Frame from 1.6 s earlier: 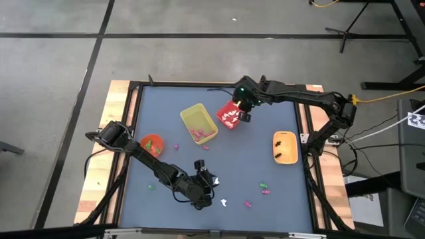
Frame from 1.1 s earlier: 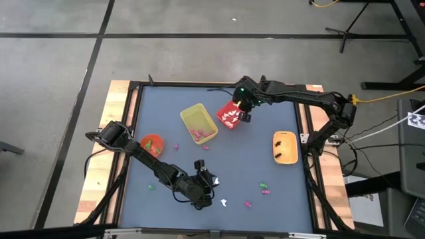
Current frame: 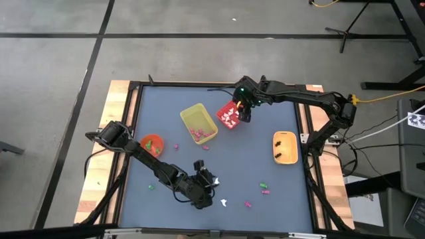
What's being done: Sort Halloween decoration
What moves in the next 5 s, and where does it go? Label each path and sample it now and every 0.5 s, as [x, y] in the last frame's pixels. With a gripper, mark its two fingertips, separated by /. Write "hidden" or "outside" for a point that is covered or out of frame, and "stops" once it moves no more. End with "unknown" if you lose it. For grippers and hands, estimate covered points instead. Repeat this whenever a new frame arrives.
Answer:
black bat decoration: [214, 184] hidden hidden hidden hidden [196, 204] [198, 203] [204, 203] [210, 197] [217, 189] [222, 183]
robot's left gripper: [217, 179]/[219, 185] [211, 198]/[211, 206] [198, 204]/[197, 211] [195, 202]/[194, 209] [193, 201]/[192, 208] [193, 204]/[192, 206] [193, 205]/[193, 206] [201, 207]/[201, 207] [218, 188]/[218, 189] [224, 184]/[224, 185] [225, 184]/[225, 185]
robot's right gripper: [237, 110]/[239, 101] [238, 110]/[239, 101] [238, 110]/[239, 101] [238, 110]/[239, 101] [239, 122]/[241, 115] [233, 149]/[233, 139] [242, 171]/[241, 161] [230, 190]/[229, 179] [226, 190]/[227, 181] [223, 189]/[227, 182] [224, 187]/[226, 182]

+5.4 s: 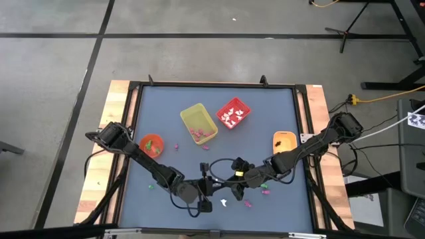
robot's right gripper: [225, 186]/[225, 184] [225, 185]/[225, 184] [236, 180]/[236, 179] [253, 163]/[254, 162] [273, 154]/[274, 152] [282, 152]/[283, 151] [284, 154]/[285, 153] [285, 156]/[286, 154] [282, 159]/[287, 151] [280, 162]/[285, 153] [279, 174]/[284, 165]

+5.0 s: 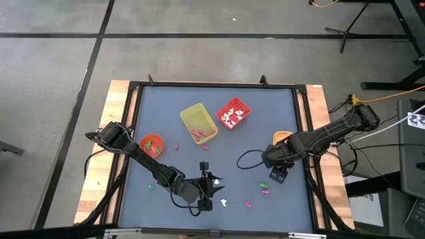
pink decoration: [266, 192] [266, 192] hidden hidden hidden hidden hidden hidden [211, 148] [210, 132] [208, 115]
robot's left gripper: [224, 180]/[224, 187] [224, 180]/[224, 187] [224, 180]/[224, 187] [224, 181]/[224, 187] [224, 181]/[224, 187] [224, 181]/[224, 187] [222, 186]/[222, 193] [212, 205]/[210, 212] [203, 215]/[201, 222] stops
robot's right gripper: [279, 174]/[284, 165] [268, 200]/[268, 188] [269, 205]/[267, 193] [266, 201]/[265, 190] [266, 199]/[265, 190] [266, 196]/[265, 193] [263, 200]/[263, 198] [245, 200]/[245, 198] [217, 166]/[217, 164] [207, 134]/[207, 133] [207, 113]/[207, 111]

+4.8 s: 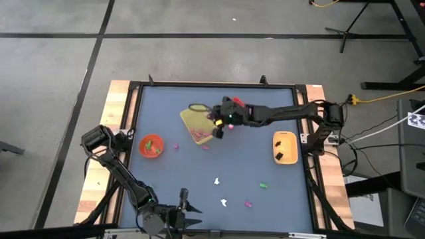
pink decoration: [209, 116] [205, 113] [199, 125] [199, 133] [206, 132] stops
robot's left gripper: [203, 215]/[201, 222] [203, 215]/[201, 222] [203, 215]/[201, 222] [203, 215]/[201, 222] [203, 215]/[201, 222] [203, 212]/[202, 220] [207, 206]/[206, 213] [210, 201]/[209, 208] [214, 195]/[214, 202] [219, 184]/[219, 191] [219, 185]/[219, 192]
robot's right gripper: [208, 119]/[209, 117] [203, 113]/[203, 111] [202, 114]/[203, 111] [203, 118]/[206, 111] [208, 144]/[208, 136] [236, 174]/[233, 164] [255, 197]/[253, 186] [255, 200]/[255, 189] [240, 207]/[240, 197] [232, 212]/[232, 201] [222, 206]/[223, 196]

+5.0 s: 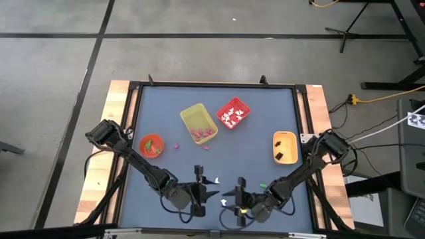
robot's left gripper: [219, 185]/[219, 192] [219, 185]/[219, 192] [219, 185]/[219, 192] [219, 185]/[219, 192] [219, 185]/[219, 192] [219, 185]/[219, 192] [219, 185]/[219, 192] [219, 185]/[219, 192] [217, 184]/[217, 192] [208, 188]/[208, 195] [202, 196]/[202, 203]
robot's right gripper: [222, 206]/[223, 196] [222, 204]/[223, 195] [222, 204]/[223, 195] [219, 206]/[221, 197] [220, 204]/[221, 197] [220, 203]/[221, 199] [220, 202]/[221, 199] [219, 204]/[220, 201] [222, 195]/[223, 192] [220, 164]/[221, 161] [224, 121]/[225, 119]

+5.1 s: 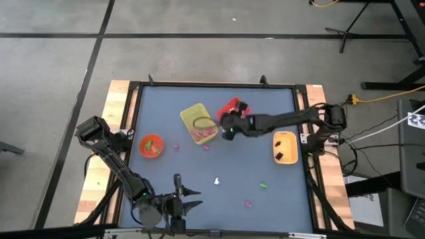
robot's left gripper: [201, 195]/[202, 203] [201, 193]/[201, 201] [193, 192]/[194, 199] [168, 184]/[167, 190] [156, 180]/[155, 186] [152, 183]/[151, 189] [151, 186]/[150, 192] [152, 186]/[151, 191] [152, 188]/[151, 189] [156, 191]/[156, 192] [161, 167]/[161, 168]
robot's right gripper: [225, 117]/[226, 115] [228, 111]/[229, 108] [227, 112]/[230, 106] [227, 113]/[230, 106] [227, 113]/[230, 106] [227, 113]/[230, 106] [227, 113]/[230, 106] [227, 113]/[230, 106] [227, 113]/[230, 106] [225, 118]/[228, 111] [223, 130]/[224, 122]

